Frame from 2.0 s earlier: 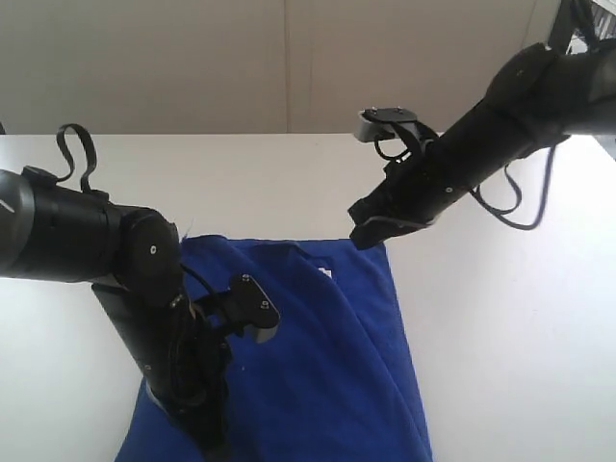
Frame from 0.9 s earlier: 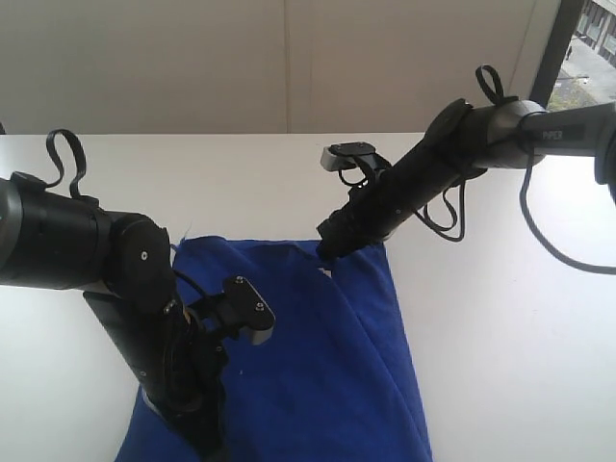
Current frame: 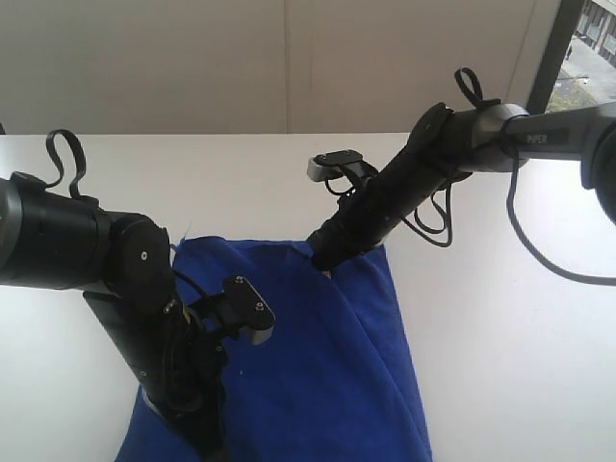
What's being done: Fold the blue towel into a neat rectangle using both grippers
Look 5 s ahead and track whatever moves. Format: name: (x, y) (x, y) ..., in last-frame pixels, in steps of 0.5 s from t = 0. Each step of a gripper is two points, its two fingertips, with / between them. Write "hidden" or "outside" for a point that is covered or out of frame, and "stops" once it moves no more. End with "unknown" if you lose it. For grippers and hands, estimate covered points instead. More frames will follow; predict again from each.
blue towel: (279, 364) (279, 364) (280, 363) (281, 363) (282, 362) (282, 362) (282, 363) (282, 363) (281, 363) (273, 366) (265, 371)
robot's left gripper: (259, 372)/(261, 375) (259, 372)/(261, 375) (259, 372)/(261, 375) (259, 372)/(261, 375) (259, 372)/(262, 375) (259, 372)/(262, 375) (259, 351)/(261, 354) (217, 277)/(219, 280) (212, 364)/(215, 367) (198, 380)/(201, 383) (199, 371)/(201, 374)
robot's right gripper: (313, 266)/(327, 261) (320, 260)/(321, 260) (339, 247)/(340, 247) (369, 238)/(370, 238) (380, 225)/(381, 225) (373, 228)/(386, 220) (386, 168)/(399, 160) (375, 275)/(375, 274) (379, 413)/(379, 413) (399, 443)/(399, 443) (405, 429)/(405, 429)

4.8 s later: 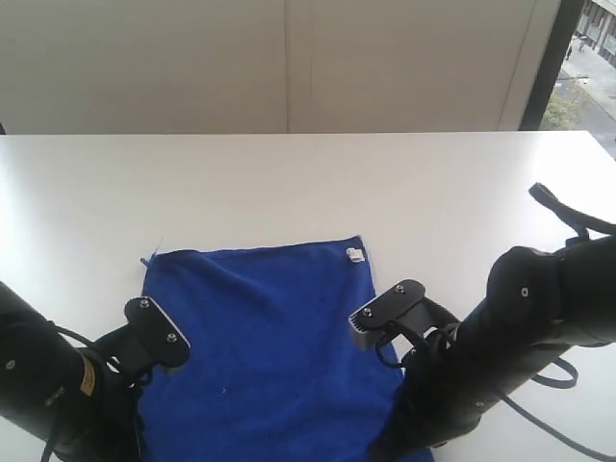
blue towel: (265, 371) (265, 371) (265, 371) (266, 370) (269, 368) (268, 368) (268, 368) (278, 356) (291, 339) stops
robot's left gripper: (190, 389)/(193, 392) (225, 279)/(228, 281) (195, 219)/(198, 220) (212, 248)/(215, 249) (214, 253)/(217, 254) (205, 261)/(207, 262) (193, 199)/(196, 200) (159, 186)/(163, 186) (158, 197)/(162, 197) (153, 180)/(156, 183) (200, 290)/(201, 295)
robot's right gripper: (402, 441)/(403, 440) (379, 345)/(379, 345) (331, 224)/(331, 224) (300, 264)/(300, 264) (307, 258)/(307, 258) (307, 257)/(307, 257) (302, 222)/(302, 222) (307, 245)/(307, 245) (344, 220)/(344, 220) (363, 206)/(363, 206) (412, 321)/(412, 321)

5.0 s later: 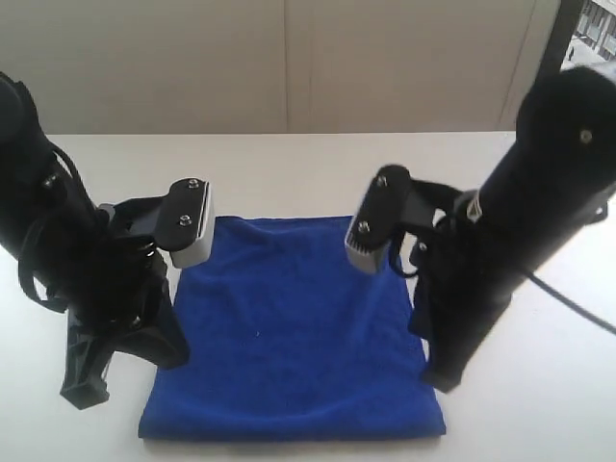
blue towel: (293, 335) (293, 335) (293, 335) (293, 335) (293, 335) (293, 335) (293, 335) (291, 338) (289, 348) (289, 337) (289, 319)
robot's left gripper: (201, 287)/(202, 292) (199, 305)/(195, 364) (198, 325)/(188, 388) (198, 323)/(190, 386) (199, 330)/(190, 392) (198, 334)/(191, 389) (200, 341)/(192, 398) (201, 352)/(199, 366) (190, 357)/(189, 366) (189, 326)/(189, 334) (202, 229)/(203, 237)
robot's right gripper: (418, 333)/(418, 332) (424, 417)/(424, 369) (416, 438)/(408, 381) (419, 457)/(410, 401) outside/(411, 413) outside/(411, 415) outside/(411, 416) (415, 441)/(414, 437) (430, 454)/(430, 451) (419, 379)/(419, 377) (384, 273)/(384, 271)

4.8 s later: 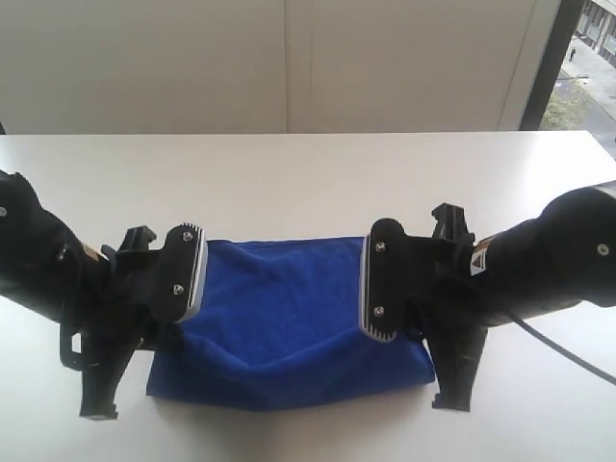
blue towel: (289, 324) (288, 313) (288, 302) (283, 289) (282, 281) (285, 275) (280, 269) (280, 269) (280, 269) (279, 271) (276, 290)
robot's left gripper: (199, 269)/(200, 277) (205, 217)/(207, 225) (207, 187)/(209, 194) (210, 167)/(213, 174) (216, 162)/(219, 168) (223, 169)/(225, 175) (170, 103)/(209, 156) (223, 178)/(225, 181) (226, 173)/(228, 175) (205, 217)/(207, 219) (191, 266)/(193, 268)
robot's right gripper: (396, 319)/(396, 318) (390, 275)/(391, 274) (384, 238)/(384, 237) (369, 227)/(369, 226) (365, 218)/(365, 216) (381, 242)/(381, 240) (371, 228)/(393, 182) (388, 205)/(390, 202) (336, 250)/(336, 250) (314, 289)/(314, 289) (333, 314)/(333, 314)

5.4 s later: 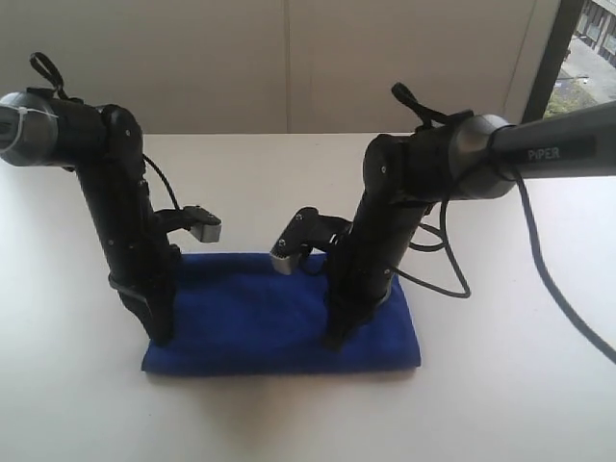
robot's left gripper: (192, 286)/(193, 288) (223, 198)/(225, 200) (226, 203)/(228, 204) (201, 203)/(202, 205) (194, 132)/(197, 134) (129, 61)/(133, 62) outside outside outside outside outside
robot's right gripper: (335, 338)/(336, 338) (365, 272)/(365, 272) (374, 276)/(374, 276) (380, 259)/(380, 259) (388, 190)/(388, 189) (488, 130)/(489, 130) (551, 305)/(551, 305) (561, 364)/(561, 364) stops

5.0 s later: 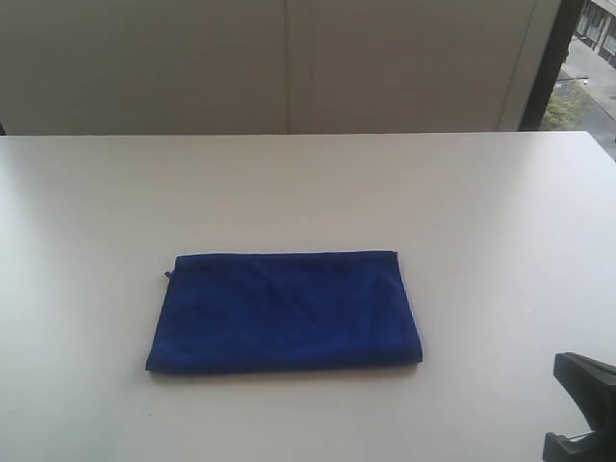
robot's right gripper: (561, 367)/(561, 367) (561, 367)/(561, 367) (561, 367)/(561, 367) (561, 367)/(561, 367) (586, 350)/(586, 349) outside outside stops

